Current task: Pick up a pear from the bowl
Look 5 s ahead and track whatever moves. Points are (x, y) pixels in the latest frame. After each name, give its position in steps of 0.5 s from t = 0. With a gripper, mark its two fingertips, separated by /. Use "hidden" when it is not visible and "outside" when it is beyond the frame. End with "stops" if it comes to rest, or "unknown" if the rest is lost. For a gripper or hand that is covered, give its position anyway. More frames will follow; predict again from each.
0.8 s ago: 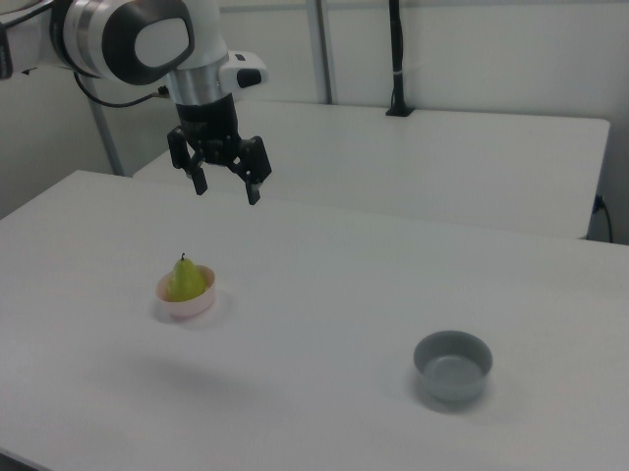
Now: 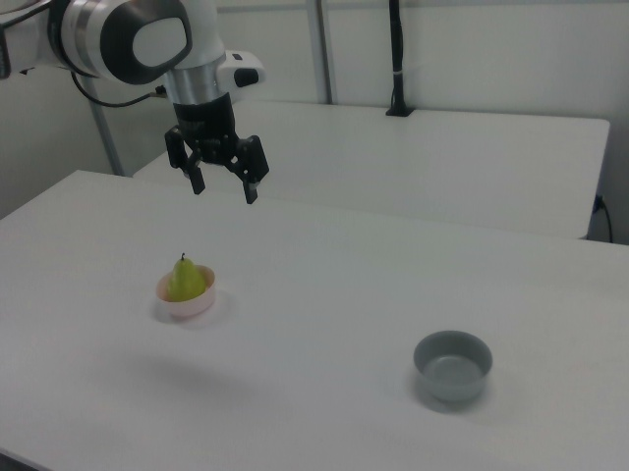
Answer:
green pear: (186, 282) (186, 282) (186, 282) (186, 282) (186, 282) (186, 282) (186, 282) (186, 282) (188, 282) (184, 269) (175, 240)
gripper: (251, 201)/(203, 192) (252, 200)/(202, 193) (247, 202)/(191, 203) (217, 198)/(162, 201) (198, 209)/(150, 205) (189, 238)/(147, 232) (197, 265)/(157, 260) (205, 279)/(167, 277) (203, 283)/(176, 281) (201, 274)/(173, 272) (189, 242)/(160, 240)

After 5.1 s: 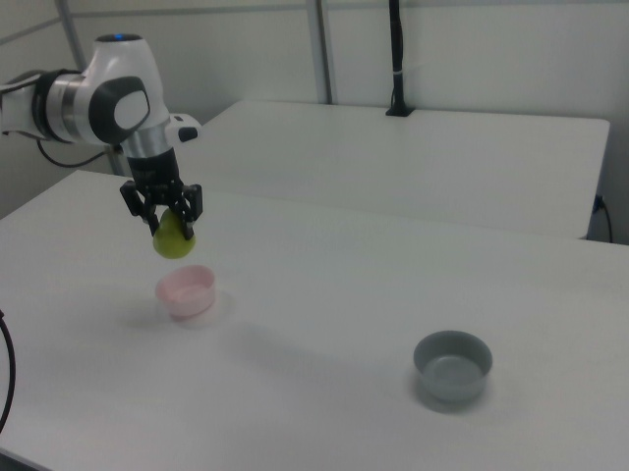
green pear: (173, 235) (180, 206) (206, 208) (232, 212) (271, 248) (313, 293) (350, 333) stops
gripper: (188, 237)/(159, 234) (197, 207)/(166, 203) (214, 206)/(183, 201) (249, 213)/(214, 210) (304, 247)/(270, 243) (350, 299)/(318, 294) (367, 335)/(335, 330) (376, 335)/(330, 328) (362, 325)/(316, 314) (344, 296)/(296, 281) (291, 235)/(250, 215)

